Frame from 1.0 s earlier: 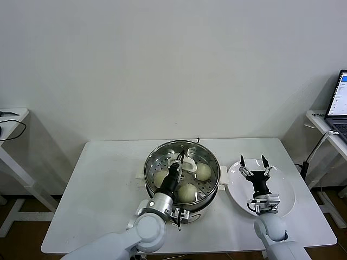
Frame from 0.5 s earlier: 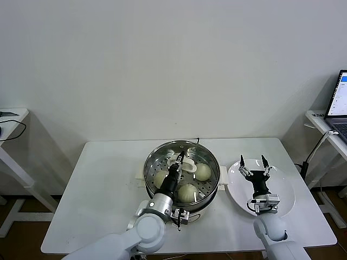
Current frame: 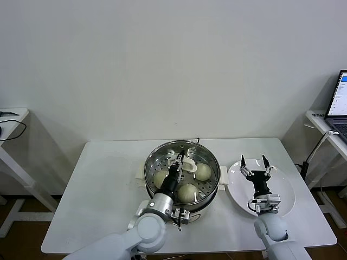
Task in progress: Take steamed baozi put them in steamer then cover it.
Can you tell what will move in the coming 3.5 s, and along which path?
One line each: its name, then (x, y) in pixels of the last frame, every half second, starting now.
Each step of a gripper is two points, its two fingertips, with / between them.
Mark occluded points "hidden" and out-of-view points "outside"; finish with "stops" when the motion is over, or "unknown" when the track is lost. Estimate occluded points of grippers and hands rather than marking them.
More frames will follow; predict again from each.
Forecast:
robot's left gripper: (183, 150)/(183, 153) (182, 144)/(182, 156) (175, 144)/(177, 160) (166, 150)/(170, 166) (125, 125)/(142, 141) (69, 136)/(97, 142) (53, 153)/(83, 154) (51, 159)/(81, 160)
robot's right gripper: (265, 156)/(244, 156) (263, 156)/(243, 156) (262, 153)/(241, 153) (261, 152)/(241, 152) (266, 152)/(245, 152) (271, 154)/(249, 154) (272, 159)/(250, 158) (271, 160)/(250, 160)

